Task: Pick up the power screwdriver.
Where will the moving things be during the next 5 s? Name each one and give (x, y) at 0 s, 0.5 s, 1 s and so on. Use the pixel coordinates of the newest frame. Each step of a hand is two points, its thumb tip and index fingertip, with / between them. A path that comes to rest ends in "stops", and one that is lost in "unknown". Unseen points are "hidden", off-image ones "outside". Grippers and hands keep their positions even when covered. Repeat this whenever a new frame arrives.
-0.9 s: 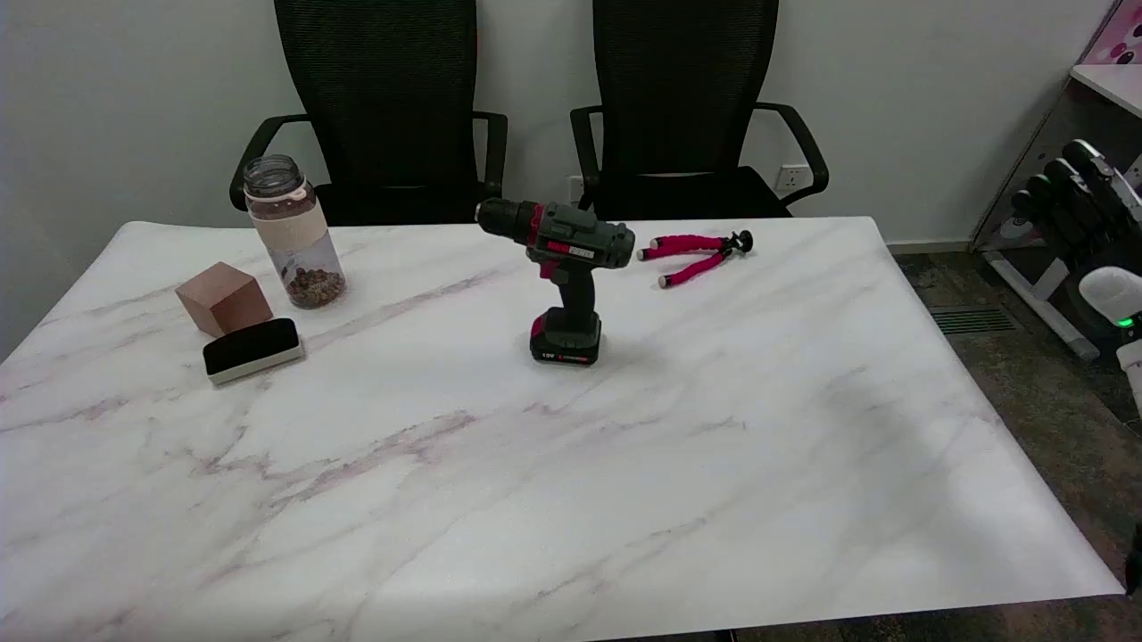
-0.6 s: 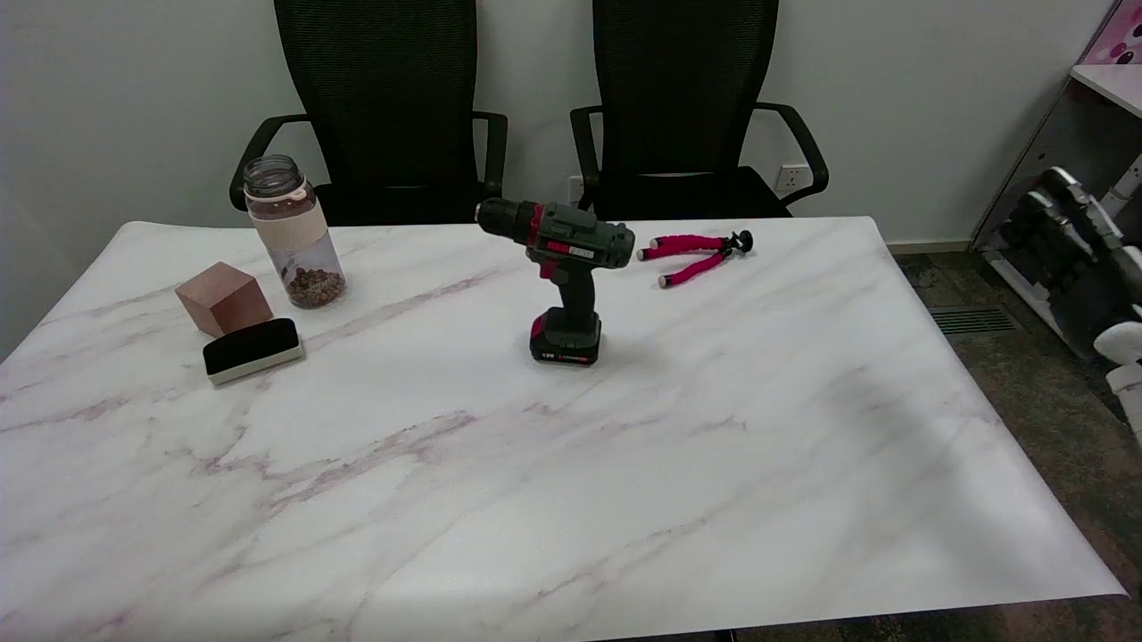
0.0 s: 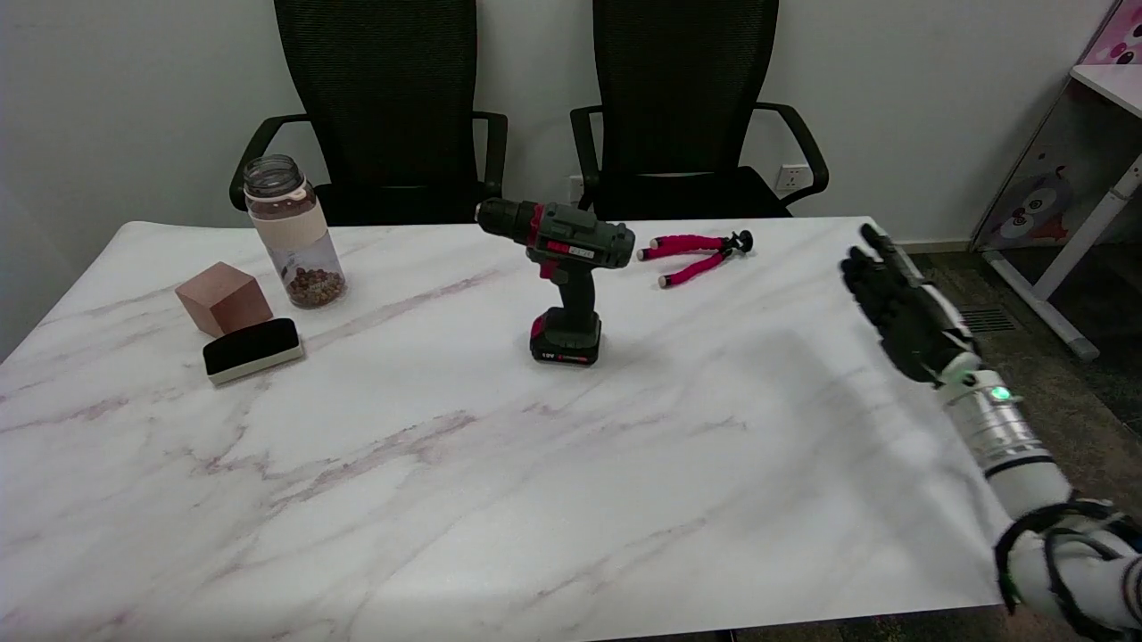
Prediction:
black and white five-fingered robot hand: (944, 371)/(865, 228) (796, 344)/(716, 221) (699, 325)/(623, 218) (662, 324)/(594, 232) (625, 323)/(566, 247) (582, 321)/(542, 270) (564, 318)/(536, 282) (555, 312)/(537, 291) (550, 300)/(534, 260) (551, 294)/(541, 276) (551, 290)/(549, 272)

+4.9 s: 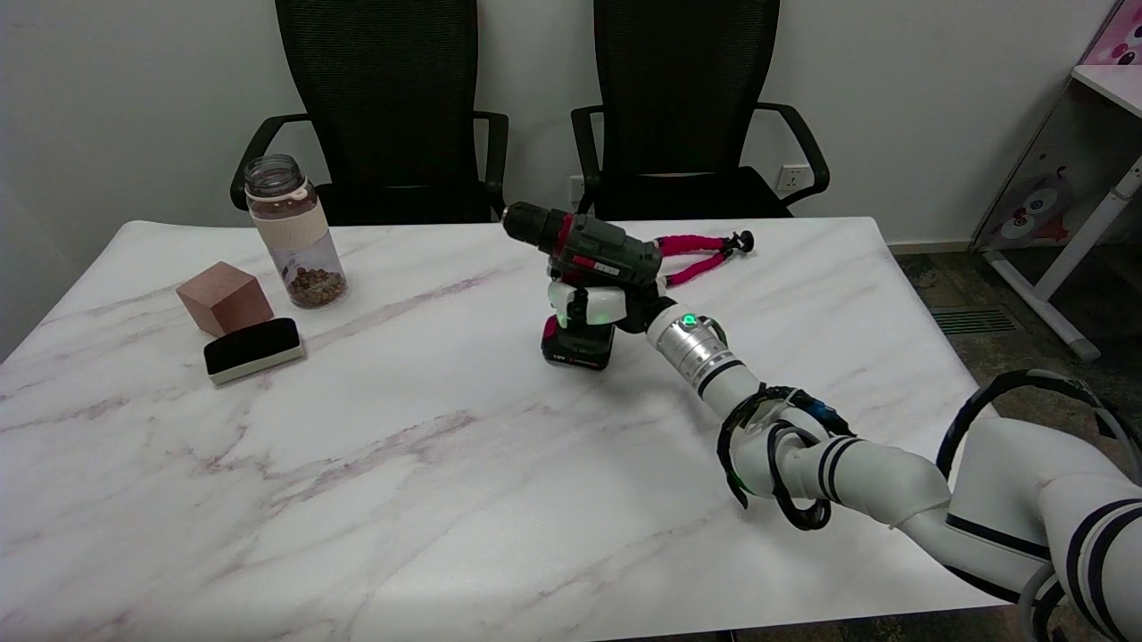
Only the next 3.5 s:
dark green and red power screwdriver: (583, 285) (580, 282) (575, 277) (567, 262) (558, 230) (556, 186) (553, 142) (551, 107)
black and white five-fingered robot hand: (551, 291)/(550, 273) (547, 289)/(546, 269) (537, 282)/(541, 260) (518, 261)/(531, 240) (507, 227)/(522, 207) (501, 188)/(516, 164) (495, 148)/(511, 120) (491, 116)/(507, 86)

